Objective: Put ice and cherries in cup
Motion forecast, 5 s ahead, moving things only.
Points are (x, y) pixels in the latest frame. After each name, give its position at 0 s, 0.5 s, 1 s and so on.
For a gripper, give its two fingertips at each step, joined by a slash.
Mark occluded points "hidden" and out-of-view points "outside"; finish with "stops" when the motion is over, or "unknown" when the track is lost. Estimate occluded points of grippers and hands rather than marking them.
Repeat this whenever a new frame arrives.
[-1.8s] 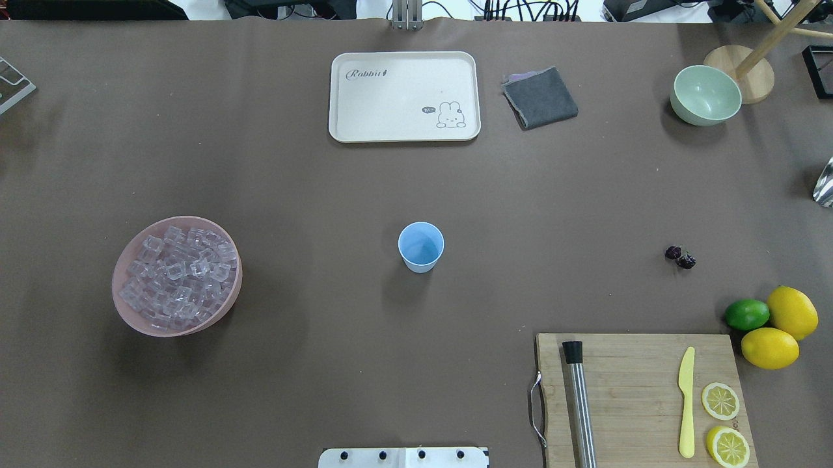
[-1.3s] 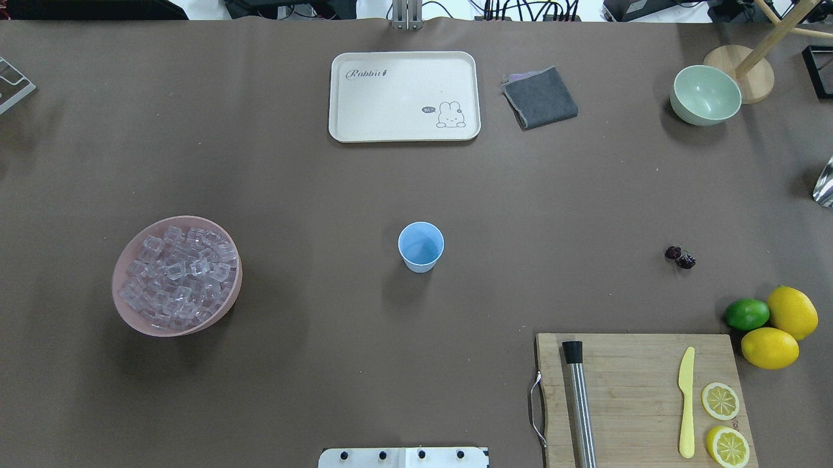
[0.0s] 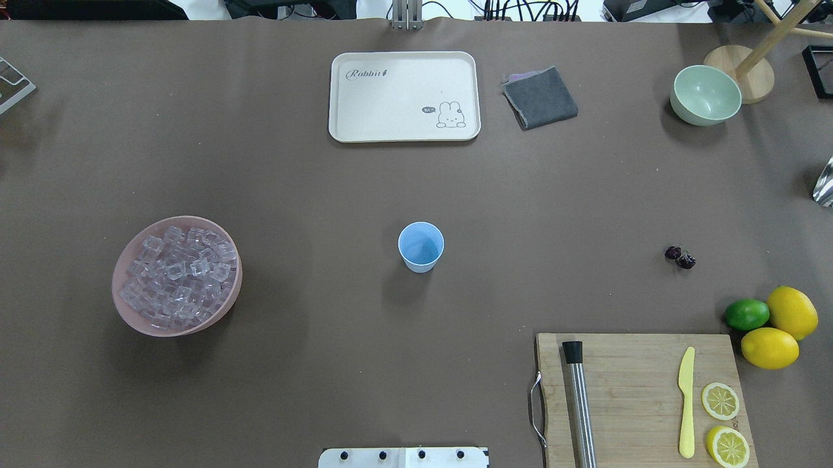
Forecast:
robot's left gripper: outside outside outside outside outside/(11, 91) (72, 139)/(117, 141) (169, 226)/(214, 231) (166, 277)/(213, 286) (160, 291)/(206, 301) (168, 294)/(203, 303) (170, 291)/(202, 298)
robot's right gripper: outside outside outside outside outside (769, 138)/(822, 140) (757, 146)/(809, 147) stops

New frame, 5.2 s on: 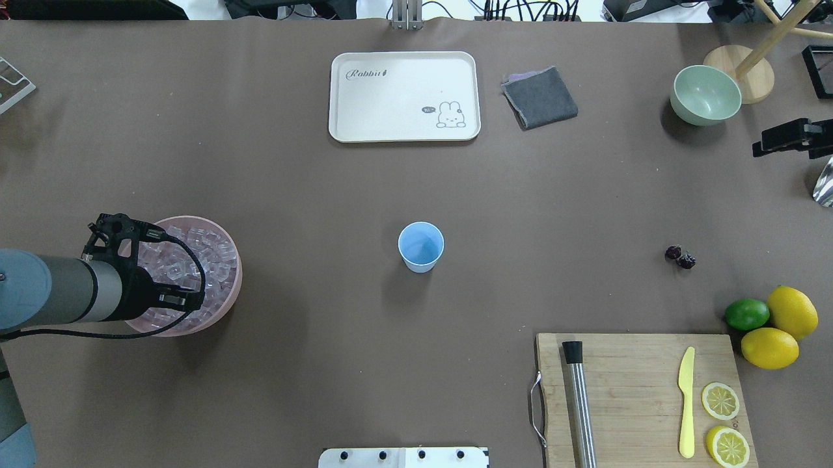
clear ice cube: (194, 303) (194, 303) (201, 289) (210, 273) (253, 258) (355, 245) (412, 232) (432, 228) (423, 243) (416, 250) (416, 250)
robot's left gripper: (171, 290)/(202, 298) (174, 290)/(202, 297) (177, 291)/(192, 294) (179, 277)/(191, 280) (253, 242)/(264, 242) (353, 236)/(365, 234) (412, 236)/(423, 232) (414, 232)/(426, 228) (415, 236)/(441, 228) (360, 237)/(401, 231) (239, 234)/(290, 235)

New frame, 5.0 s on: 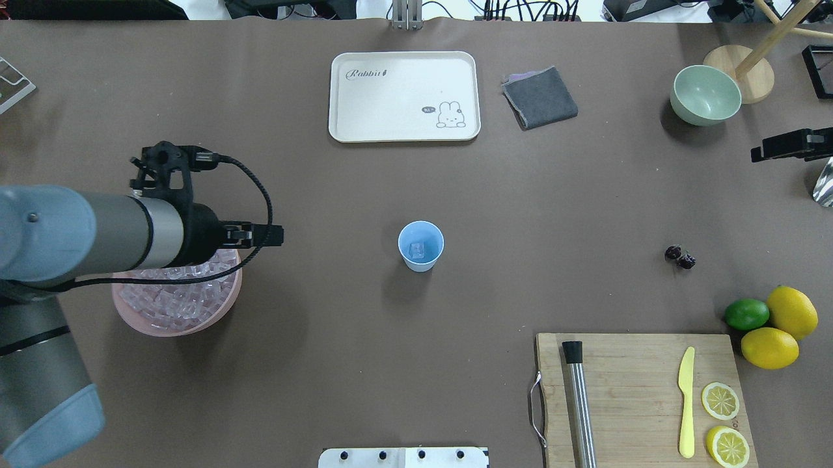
robot's left gripper: (232, 234)/(283, 236) (189, 232)/(235, 245) (204, 237)/(240, 250) (204, 247)/(234, 259) (194, 254)/(221, 267) (207, 257)/(234, 271) (213, 258)/(238, 271) (216, 259)/(236, 270) (218, 258)/(233, 265) (224, 260)/(225, 261) (215, 252)/(216, 252)

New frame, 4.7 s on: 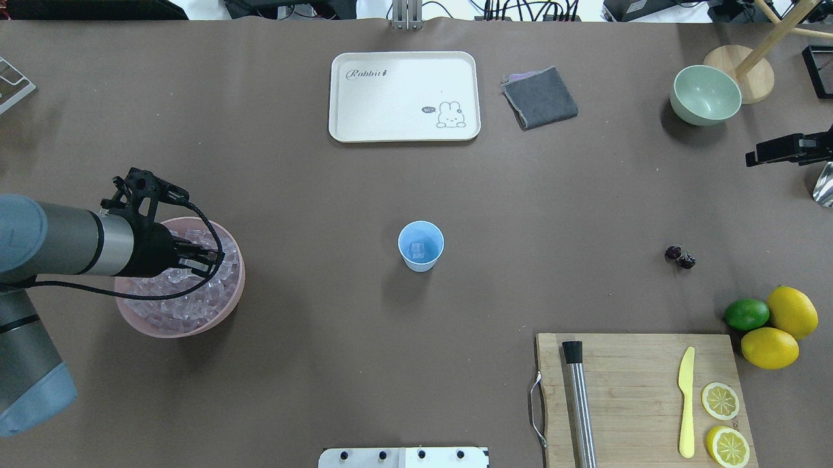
robot's left gripper: (221, 257)/(222, 258) (208, 247)/(219, 252) (206, 242)/(228, 252) (218, 236)/(240, 246) (215, 237)/(237, 247) (215, 237)/(237, 248) (210, 240)/(231, 251) (208, 241)/(228, 254) (213, 243)/(232, 254) (219, 245)/(230, 252) (215, 245)/(225, 252)

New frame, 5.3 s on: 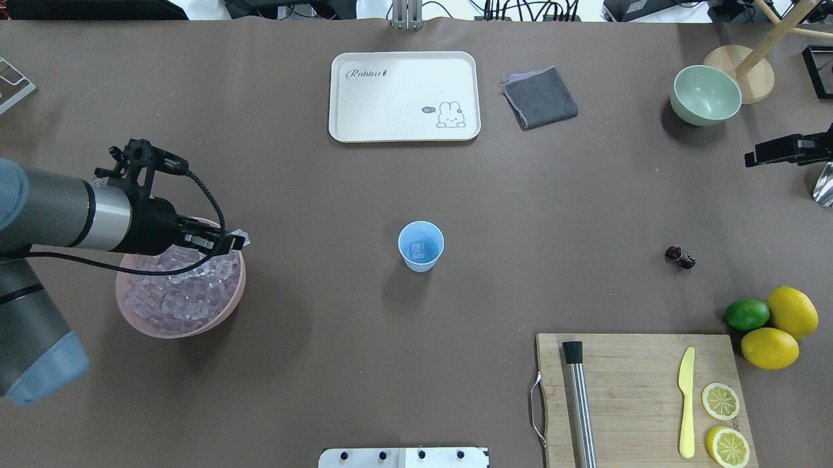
clear ice cube: (241, 239) (316, 238) (392, 236) (431, 235) hidden (424, 247) stops
robot's left gripper: (234, 238)/(245, 243) (350, 234)/(362, 235) (415, 232)/(428, 232) (416, 235)/(437, 235) (367, 239)/(412, 242) (251, 221)/(295, 230) (141, 218)/(178, 247) (135, 234)/(168, 270) (125, 256)/(154, 295) (126, 271)/(150, 306) (132, 280)/(154, 313)

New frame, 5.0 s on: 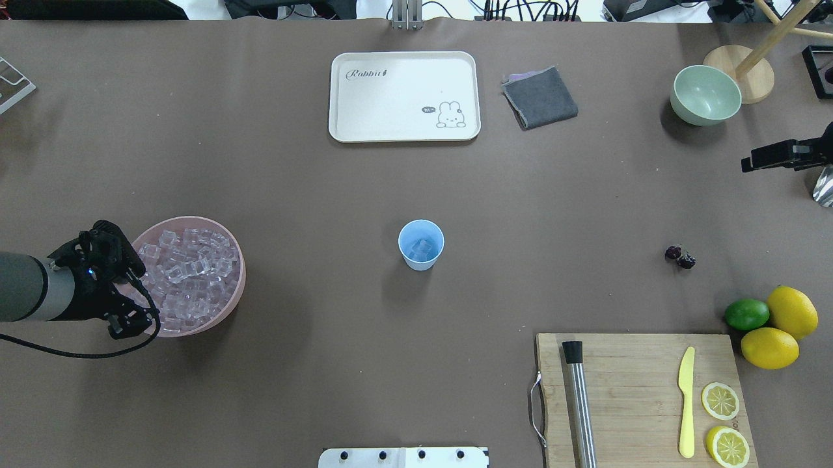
clear ice cube: hidden hidden (147, 311) (147, 308) (161, 299) (243, 266) (359, 239) (417, 228) (430, 223) (425, 227) (416, 247)
robot's left gripper: (133, 280)/(155, 314) (133, 284)/(154, 315) (137, 287)/(153, 311) (141, 290)/(151, 304) (156, 282)/(165, 297) (239, 250)/(252, 261) (348, 235)/(364, 239) (407, 230)/(424, 230) (414, 226)/(431, 225) (408, 224)/(433, 223) (395, 222)/(443, 219)
robot's right gripper: (745, 166)/(794, 163) (745, 166)/(794, 164) (745, 166)/(794, 164) (745, 166)/(794, 164) (745, 166)/(793, 164) (744, 165)/(793, 163) (744, 164)/(792, 162) (744, 164)/(792, 162) (743, 164)/(792, 162) (742, 171)/(790, 170) (733, 185)/(782, 188)

